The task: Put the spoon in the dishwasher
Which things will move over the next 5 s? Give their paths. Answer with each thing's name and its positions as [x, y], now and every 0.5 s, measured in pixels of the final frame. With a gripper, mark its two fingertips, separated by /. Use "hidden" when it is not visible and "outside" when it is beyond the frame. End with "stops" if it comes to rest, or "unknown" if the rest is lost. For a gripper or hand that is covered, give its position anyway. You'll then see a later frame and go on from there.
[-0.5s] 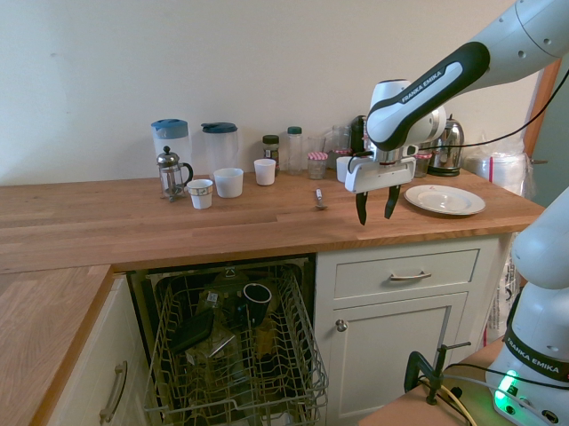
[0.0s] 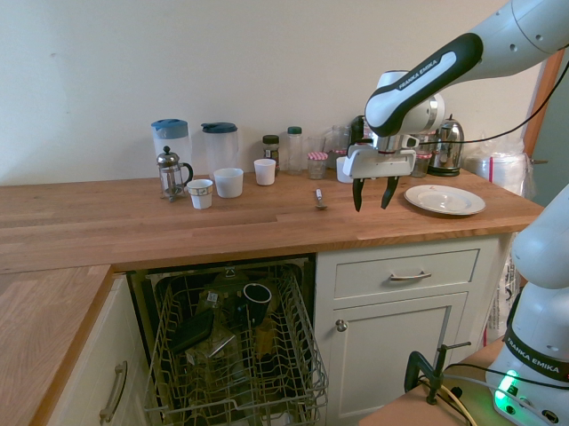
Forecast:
metal spoon: [319, 200] [319, 200] [319, 200] [319, 200] [319, 200] [319, 200] [319, 200] [320, 200] [320, 195] [310, 188] [296, 217]
robot gripper: [357, 211]/[383, 209] [333, 204]/[360, 205] [309, 197]/[336, 201] [306, 200]/[332, 203] [308, 200]/[333, 204] [310, 203]/[333, 205] [313, 204]/[327, 205] [318, 204]/[321, 204] [319, 198]/[323, 199] [308, 187]/[314, 187] [293, 216]/[298, 217]

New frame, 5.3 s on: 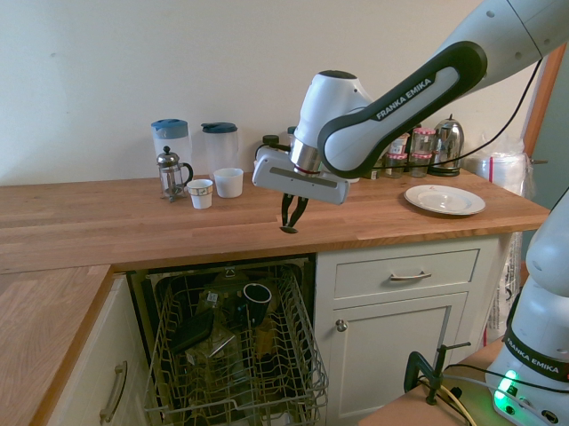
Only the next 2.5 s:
metal spoon: [288, 226] [282, 273] [277, 317] [272, 338] [268, 360] [265, 374]
robot gripper: [284, 225]/[290, 226] [279, 273]/[285, 273] [273, 316]/[280, 317] [268, 338]/[275, 339] [264, 361]/[271, 362] [260, 375]/[269, 376]

